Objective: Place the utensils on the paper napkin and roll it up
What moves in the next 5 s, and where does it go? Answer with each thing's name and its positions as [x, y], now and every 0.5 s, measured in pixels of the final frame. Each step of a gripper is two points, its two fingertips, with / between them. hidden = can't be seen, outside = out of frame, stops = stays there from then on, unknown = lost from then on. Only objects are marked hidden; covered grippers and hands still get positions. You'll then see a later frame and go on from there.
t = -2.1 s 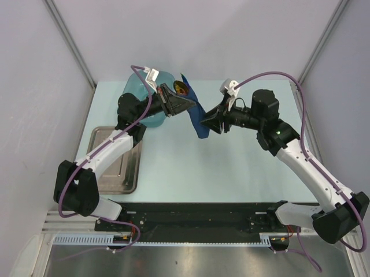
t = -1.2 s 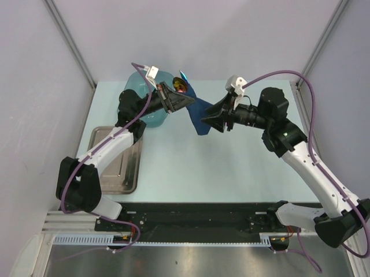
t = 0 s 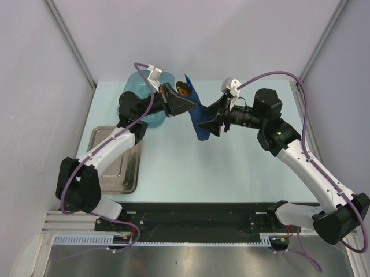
blue napkin roll with utensils: [197, 108] [198, 108] [200, 111] [201, 113] [200, 111] [198, 102] [197, 98] [194, 97] stops
robot's left gripper: [198, 104]/[198, 104] [199, 104]/[199, 104] [202, 107]/[202, 107] [202, 108]/[202, 108] [202, 107]/[202, 107] [197, 92]/[197, 93] [197, 91]/[197, 91] [197, 91]/[197, 91] [197, 91]/[197, 91] [198, 92]/[198, 92] [198, 95]/[198, 95]
robot's right gripper: [197, 124]/[202, 112] [195, 123]/[201, 109] [197, 122]/[202, 108] [200, 119]/[206, 106] [205, 118]/[213, 103] [211, 106]/[220, 94] [199, 114]/[208, 102] [196, 115]/[203, 104] [195, 114]/[200, 105] [194, 114]/[198, 106] [195, 112]/[195, 111]

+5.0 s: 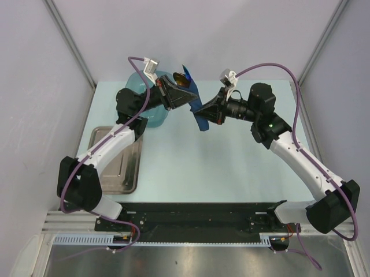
blue napkin roll with utensils: [194, 98] [191, 96] [191, 95] [190, 93] [190, 91] [190, 92] [191, 93] [192, 91] [194, 88] [195, 85] [186, 80]
robot's left gripper: [198, 95]/[198, 95] [190, 95]/[191, 99] [194, 98]/[194, 102] [194, 98]/[194, 98] [193, 95]/[193, 95] [194, 98]/[194, 98] [196, 98]/[196, 98] [196, 94]/[196, 98] [196, 95]/[196, 99] [199, 95]/[199, 95] [188, 90]/[188, 90]
robot's right gripper: [195, 112]/[195, 111] [193, 110]/[193, 109] [192, 109]/[192, 108] [192, 108]/[192, 108] [192, 117]/[196, 109] [195, 121]/[199, 112] [193, 116]/[198, 107] [194, 112]/[194, 111] [194, 108]/[194, 107] [193, 105]/[194, 104] [193, 107]/[202, 98]

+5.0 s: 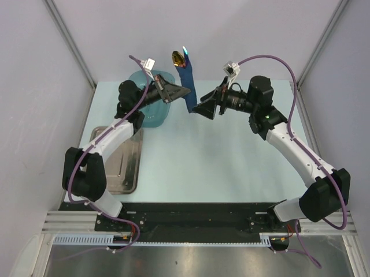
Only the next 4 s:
blue napkin roll with utensils: [187, 80] [164, 76] [158, 87] [159, 99] [159, 104] stops
robot's left gripper: [190, 90]/[190, 90] [166, 85]/[166, 85] [158, 94]/[158, 94] [159, 105]/[159, 105] [160, 111]/[160, 111] [159, 112]/[161, 111] [155, 109]/[160, 107] [141, 94]/[155, 92] [117, 91]/[136, 91]
robot's right gripper: [192, 108]/[201, 99] [202, 102]/[212, 95] [201, 102]/[211, 96] [200, 101]/[211, 96] [198, 99]/[210, 94] [197, 97]/[208, 93] [197, 97]/[208, 93] [200, 97]/[211, 92] [235, 109]/[249, 105]

